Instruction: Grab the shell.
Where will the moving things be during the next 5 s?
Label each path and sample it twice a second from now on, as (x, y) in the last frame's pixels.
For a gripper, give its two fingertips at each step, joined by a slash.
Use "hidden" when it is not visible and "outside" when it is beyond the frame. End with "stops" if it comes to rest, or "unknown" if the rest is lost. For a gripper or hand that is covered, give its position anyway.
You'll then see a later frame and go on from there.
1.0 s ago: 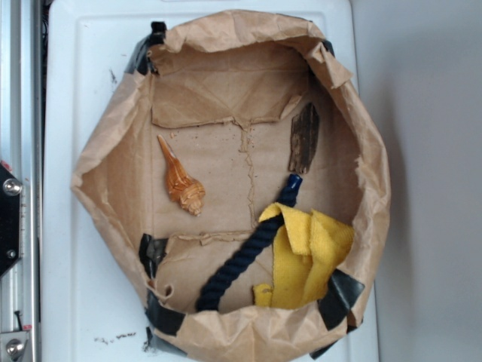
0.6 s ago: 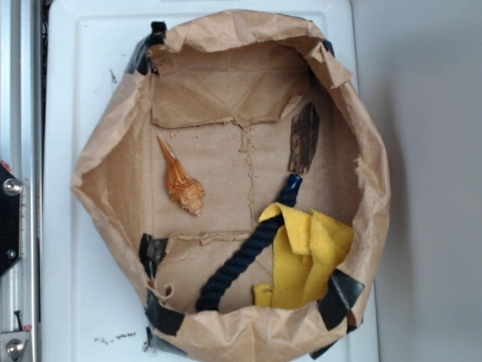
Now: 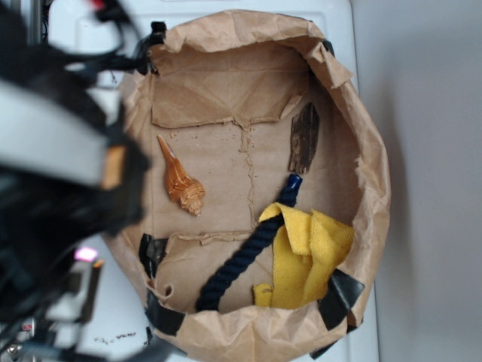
black robot gripper: (38, 249)/(87, 211) (180, 184)/(232, 150) (196, 177)/(245, 145) (198, 174)/(247, 144) (226, 187)/(274, 160) (222, 195)/(268, 168) (203, 197)/(250, 171) (168, 199)/(214, 173) (160, 198)/(206, 173) (164, 196)/(196, 178) (169, 197)/(198, 180)

